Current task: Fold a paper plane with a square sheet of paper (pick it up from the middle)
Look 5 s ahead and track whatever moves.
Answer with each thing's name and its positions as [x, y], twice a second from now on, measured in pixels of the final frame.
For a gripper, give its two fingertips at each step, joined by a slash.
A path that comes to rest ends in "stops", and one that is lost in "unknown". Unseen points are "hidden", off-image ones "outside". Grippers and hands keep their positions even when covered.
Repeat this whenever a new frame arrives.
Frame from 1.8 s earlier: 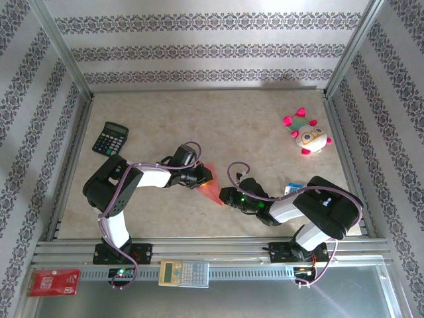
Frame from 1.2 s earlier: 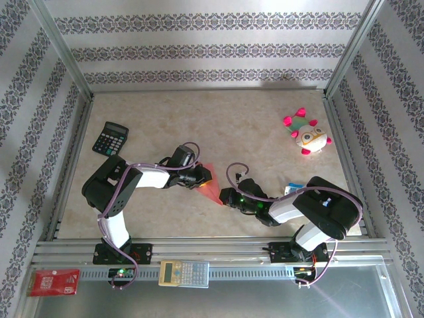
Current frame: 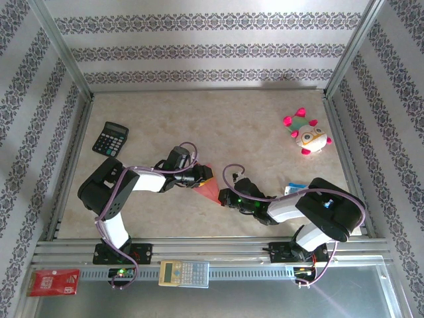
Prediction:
robot's right gripper: [219, 195]/[219, 195] [220, 200]/[221, 200] [221, 204]/[223, 204] [219, 200]/[222, 200] [213, 203]/[214, 202] [217, 202]/[217, 202] [217, 204]/[218, 204] stops

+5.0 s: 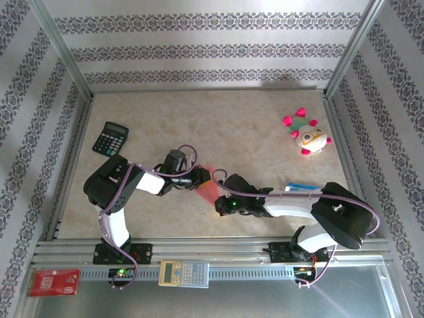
robot's left gripper: [209, 180]/[212, 178] [209, 180]/[212, 178] [209, 181]/[212, 179] [209, 181]/[212, 179] [209, 181]/[212, 179] [209, 181]/[212, 179] [208, 180]/[211, 178] [211, 183]/[212, 183] [213, 195]/[213, 195] [212, 193]/[212, 192] [208, 184]/[209, 184]
robot's right gripper: [216, 206]/[217, 206] [217, 207]/[218, 207] [218, 210]/[219, 210] [222, 215]/[222, 215] [213, 202]/[213, 202] stops

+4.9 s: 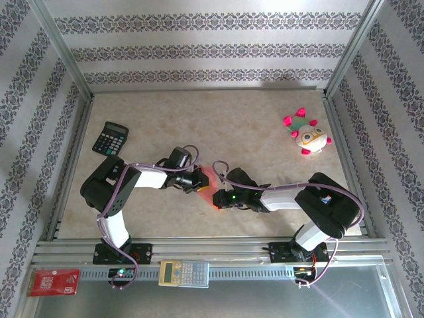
pink folded paper: [207, 185] [207, 184] [207, 184] [209, 186] [211, 190] [212, 190] [212, 191] [212, 190] [231, 174] [253, 154] [239, 165]
robot's left gripper: [209, 186]/[210, 185] [205, 178]/[207, 177] [202, 168]/[205, 166] [200, 162]/[203, 159] [192, 165]/[197, 161] [204, 176]/[208, 173] [204, 176]/[208, 173] [204, 176]/[208, 174] [204, 161]/[211, 157] [175, 152]/[182, 147] [164, 160]/[171, 154]
robot's right gripper: [213, 202]/[214, 202] [213, 201]/[213, 201] [213, 200]/[214, 200] [215, 201]/[215, 201] [223, 196]/[226, 196] [221, 199]/[227, 199] [221, 196]/[226, 196] [217, 189]/[220, 189] [227, 183]/[227, 183] [245, 155]/[245, 155] [217, 183]/[219, 182]

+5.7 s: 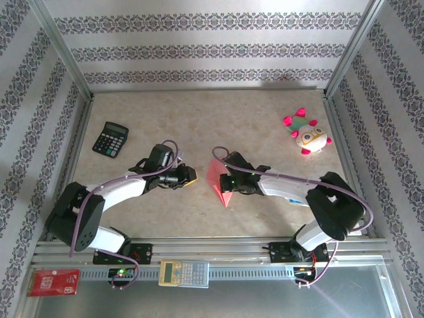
robot's left gripper: [195, 179]/[198, 177] [199, 182]/[201, 181] [209, 179]/[211, 178] [217, 173]/[219, 173] [217, 166]/[221, 166] [218, 186]/[220, 186] [214, 187]/[215, 187] [214, 188]/[215, 187] [214, 187]/[215, 187] [214, 187]/[216, 187] [212, 187]/[220, 192]
robot's right gripper: [223, 184]/[224, 184] [211, 189]/[211, 189] [213, 188]/[217, 189] [232, 181]/[240, 183] [230, 179]/[237, 182] [233, 176]/[240, 180] [232, 177]/[243, 182] [230, 178]/[238, 183] [229, 175]/[234, 178] [231, 176]/[231, 176] [227, 180]/[227, 180]

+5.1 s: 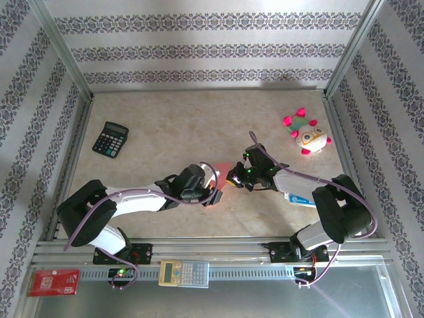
pink folded paper: [218, 180] [218, 178] [218, 176] [219, 180] [221, 185] [222, 187] [222, 188] [220, 187] [218, 187] stops
robot's left gripper: [212, 187]/[221, 194] [212, 187]/[220, 195] [214, 188]/[217, 191] [216, 192]/[217, 192] [219, 194]/[220, 194] [221, 196]/[221, 196] [220, 197]/[220, 197] [218, 197]/[219, 197] [217, 197]/[217, 196] stops
robot's right gripper: [227, 180]/[227, 180] [226, 179]/[226, 179] [226, 178]/[226, 178] [228, 173]/[232, 177] [233, 172]/[241, 176] [233, 173]/[242, 176] [231, 176]/[240, 178] [228, 178]/[238, 180] [222, 183]/[226, 183] [219, 182]/[222, 182] [216, 179]/[219, 178]

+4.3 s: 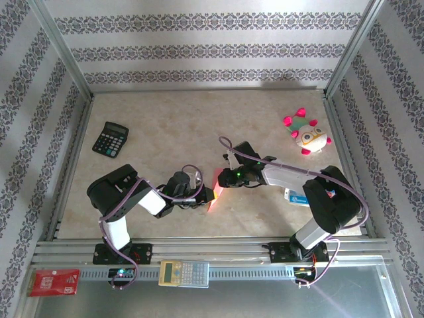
pink folded paper: [217, 187] [216, 187] [213, 188] [210, 189] [213, 189] [223, 190] [228, 191] [225, 192] [222, 194] stops
robot's right gripper: [220, 183]/[223, 183] [217, 180]/[220, 180] [222, 171]/[227, 171] [224, 172]/[230, 172] [220, 178]/[226, 178] [234, 160]/[240, 160] [235, 167]/[241, 167] [229, 176]/[235, 175] [222, 191]/[226, 190] [224, 192]/[227, 191] [226, 192]/[229, 191]

